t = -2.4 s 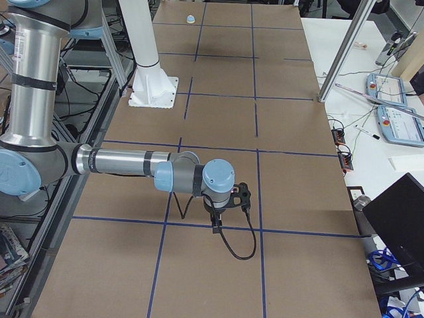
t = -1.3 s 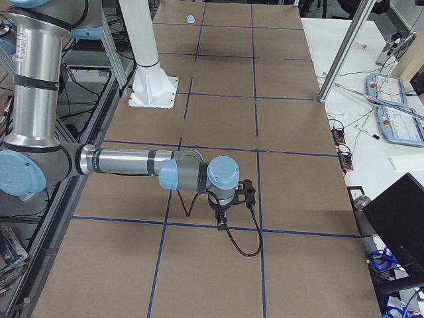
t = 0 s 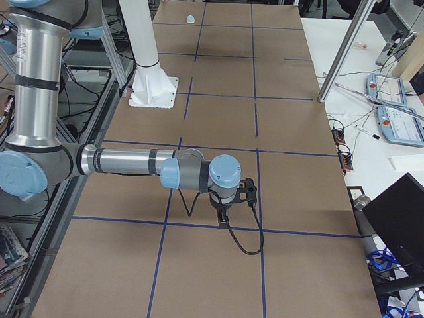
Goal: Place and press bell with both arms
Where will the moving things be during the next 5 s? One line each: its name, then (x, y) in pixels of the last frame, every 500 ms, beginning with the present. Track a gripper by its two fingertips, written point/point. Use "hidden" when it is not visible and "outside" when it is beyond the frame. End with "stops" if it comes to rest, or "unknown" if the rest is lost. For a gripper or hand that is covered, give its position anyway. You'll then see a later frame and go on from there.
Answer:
small blue and white bell: (191, 19) (191, 19) (191, 19) (191, 19) (191, 19) (191, 19) (191, 19) (192, 20) (194, 21) (206, 31) (222, 43)
robot's left gripper: outside/(232, 4) (226, 7)/(223, 11) (211, 14)/(208, 19) (202, 16)/(199, 22) (196, 17)/(192, 22) (192, 18)/(189, 23) (191, 19)/(187, 24) (191, 19)/(188, 24) (192, 22)/(189, 25) (203, 29)/(200, 31) (221, 44)/(219, 46)

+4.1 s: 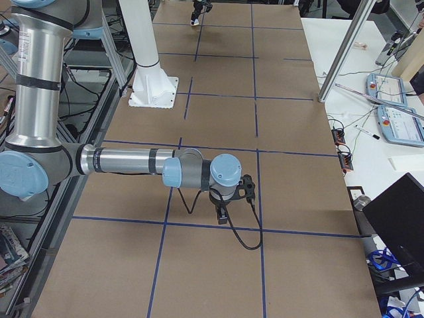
small blue and white bell: (195, 22) (211, 34) (227, 47) (236, 69) (240, 89) (240, 91) stops
robot's left gripper: (195, 23)/(192, 26) (207, 32)/(205, 34) (225, 48)/(224, 51) (236, 71)/(236, 75) (238, 88)/(239, 94) (236, 91)/(237, 98) (239, 90)/(239, 98) (244, 84)/(246, 93) (252, 60)/(254, 66) (249, 36)/(251, 41) (244, 29)/(244, 34)
robot's right gripper: (217, 195)/(220, 218) (217, 194)/(221, 217) (218, 194)/(221, 217) (217, 194)/(221, 217) (217, 194)/(221, 216) (217, 193)/(220, 215) (217, 191)/(221, 214) (225, 178)/(230, 199) (245, 132)/(246, 150) (244, 94)/(241, 107) (242, 82)/(240, 86)

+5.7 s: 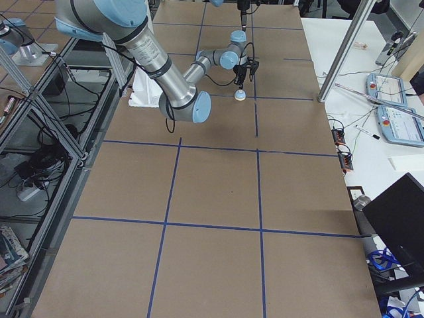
robot's left gripper: (242, 28)/(243, 33) (242, 28)/(243, 33) (242, 28)/(243, 33) (242, 28)/(243, 33) (242, 28)/(243, 33) (242, 27)/(243, 33) (242, 27)/(243, 33) (242, 27)/(243, 33) (242, 27)/(243, 33) (242, 27)/(242, 32) (242, 19)/(239, 24)
robot's right gripper: (241, 89)/(241, 89) (240, 90)/(240, 90) (239, 92)/(239, 92) (239, 91)/(239, 91) (239, 92)/(239, 92) (239, 93)/(239, 93) (239, 94)/(239, 94) (239, 92)/(239, 92) (244, 87)/(244, 87) (249, 103)/(249, 103) (252, 143)/(251, 149)

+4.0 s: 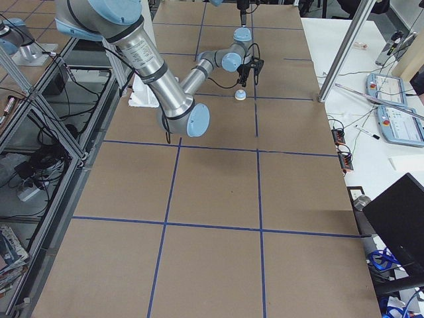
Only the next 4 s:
robot's left gripper: (242, 27)/(243, 33) (242, 27)/(242, 32) (242, 19)/(239, 24) (242, 3)/(238, 9) outside/(232, 1) outside/(229, 0) outside/(227, 1) stops
robot's right gripper: (244, 87)/(244, 87) (249, 103)/(249, 103) (252, 143)/(251, 149) (242, 172)/(244, 193) (226, 198)/(230, 220) (221, 208)/(223, 231) (221, 212)/(222, 236) (222, 212)/(223, 235) (230, 197)/(232, 220)

